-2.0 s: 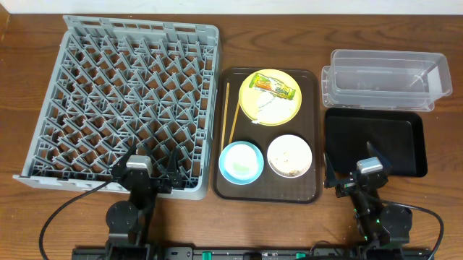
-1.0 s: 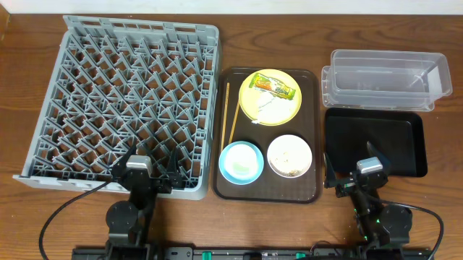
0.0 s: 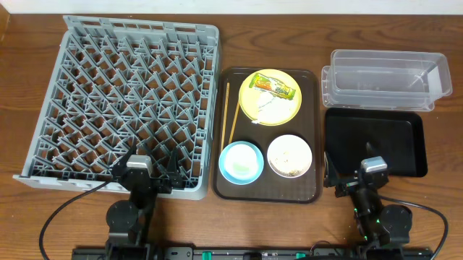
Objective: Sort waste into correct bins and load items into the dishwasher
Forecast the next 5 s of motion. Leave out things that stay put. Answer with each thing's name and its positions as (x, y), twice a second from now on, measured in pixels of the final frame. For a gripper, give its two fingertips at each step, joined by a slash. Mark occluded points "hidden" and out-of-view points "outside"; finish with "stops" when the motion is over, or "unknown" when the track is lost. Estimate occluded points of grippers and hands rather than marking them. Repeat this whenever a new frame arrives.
crumpled white napkin: (273, 108) (273, 108) (273, 108) (273, 108) (273, 108) (273, 106) (279, 94) (314, 51) (359, 64) (355, 79) (356, 77)
left gripper: (134, 146)/(175, 148) (127, 153)/(174, 155) (122, 163)/(170, 163) stops
right gripper: (326, 153)/(368, 143) (332, 142)/(374, 137) (328, 124)/(366, 123) (306, 98)/(339, 98) (273, 98)/(306, 94) (272, 104)/(293, 102) (279, 98)/(290, 96) (315, 62)/(323, 61) (351, 64)/(364, 66) (326, 60)/(355, 60) (282, 91)/(303, 72)

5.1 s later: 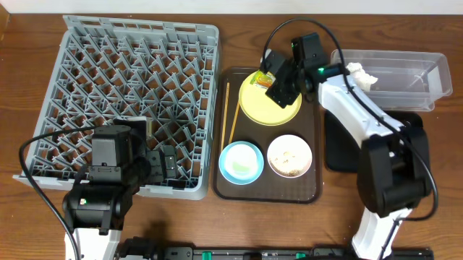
green and orange snack wrapper: (273, 85) (273, 85) (274, 85) (275, 85) (302, 64) (366, 76) (370, 84) (371, 88) (372, 91) stops
right gripper: (273, 97)/(293, 74) (274, 100)/(289, 77) (276, 97)/(287, 81) (278, 92)/(284, 84) (297, 72)/(304, 64) (352, 68)/(358, 58) (355, 82)/(356, 59) (327, 114)/(336, 93) (298, 145)/(316, 127) (275, 172)/(298, 156) (274, 179)/(293, 163)

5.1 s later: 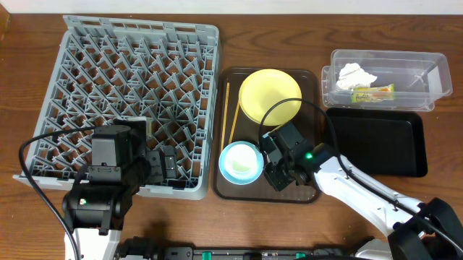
pinkish white bowl: (289, 156) (289, 156) (306, 144) (322, 132) (337, 125) (345, 134) (360, 133) (377, 129) (387, 129) (386, 127) (387, 123)
right gripper: (274, 181)/(292, 165) (276, 177)/(285, 168) (293, 157)/(299, 148) (309, 137)/(314, 129) (325, 122)/(328, 115) (339, 126)/(342, 120) (360, 123)/(362, 119) (381, 120)/(384, 116) (394, 118)/(398, 114) (397, 115)/(400, 110) (401, 110)/(404, 106)

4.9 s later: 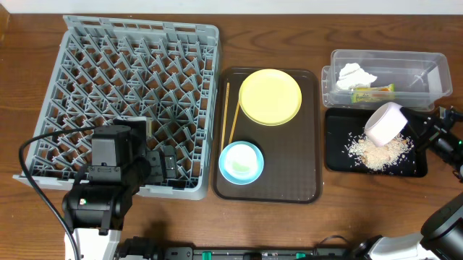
pinkish white bowl: (386, 124) (376, 116) (333, 88) (297, 61) (285, 67) (274, 82) hidden (273, 92) stops
white cup: (241, 161) (241, 161) (241, 161) (241, 161) (241, 161) (241, 161) (241, 161) (241, 161) (241, 161) (247, 151) (274, 102)
left gripper: (123, 161)/(171, 161) (123, 161)/(171, 161) (123, 161)/(171, 161) (123, 161)/(171, 161) (123, 161)/(171, 161) (123, 161)/(171, 161) (123, 161)/(171, 161) (123, 161)/(171, 161) (123, 161)/(171, 161) (125, 159)/(172, 160) (149, 138)/(185, 145)
right gripper: (399, 112)/(402, 108) (387, 106)/(390, 101) (337, 89)/(341, 84) (293, 67)/(296, 62) (276, 74)/(281, 70) (262, 100)/(270, 96) (259, 110)/(267, 105) (260, 125)/(283, 114) (253, 151)/(270, 142) (258, 147)/(266, 142) (287, 102)/(292, 97)

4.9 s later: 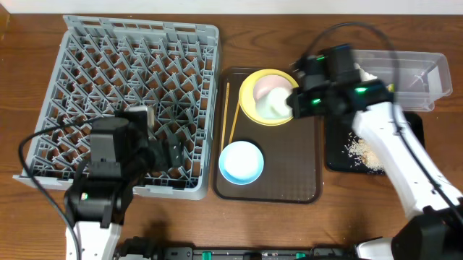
white cup: (274, 103) (271, 98) (258, 99) (253, 101) (252, 103) (249, 103) (203, 97) (137, 122) hidden (144, 147) (143, 145)
left gripper: (139, 146)/(179, 152) (204, 101)/(222, 114) (240, 102)/(250, 112) (256, 103)/(262, 112) (257, 103)/(263, 111) (255, 105)/(260, 115) (201, 97)/(215, 106) (123, 128)/(153, 129) (126, 140)/(156, 139) (126, 143)/(161, 141) (127, 138)/(170, 136)
right gripper: (288, 103)/(293, 97) (282, 96)/(285, 91) (272, 94)/(274, 89) (267, 94)/(270, 88) (267, 95)/(269, 89) (268, 104)/(269, 95) (289, 114)/(300, 99) (305, 120)/(318, 107) (305, 120)/(318, 107) (302, 121)/(317, 107) (299, 121)/(316, 107)

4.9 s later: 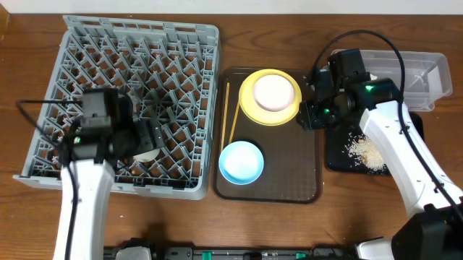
light blue bowl: (241, 162) (241, 162) (241, 162) (241, 162) (241, 162) (240, 160) (232, 125) (210, 100) (184, 96) (157, 93) (152, 100)
left gripper: (118, 139)/(161, 135) (164, 138)/(202, 142) (212, 141)/(248, 154) (242, 154)/(275, 170) (252, 163)/(271, 174) (255, 164)/(266, 171) (239, 129)/(250, 137) (210, 100)/(219, 107) (179, 89)/(186, 95) (148, 79)/(153, 83) (130, 78)/(134, 91)
right gripper: (300, 121)/(315, 107) (299, 120)/(320, 110) (311, 116)/(342, 111) (326, 113)/(364, 112) stops

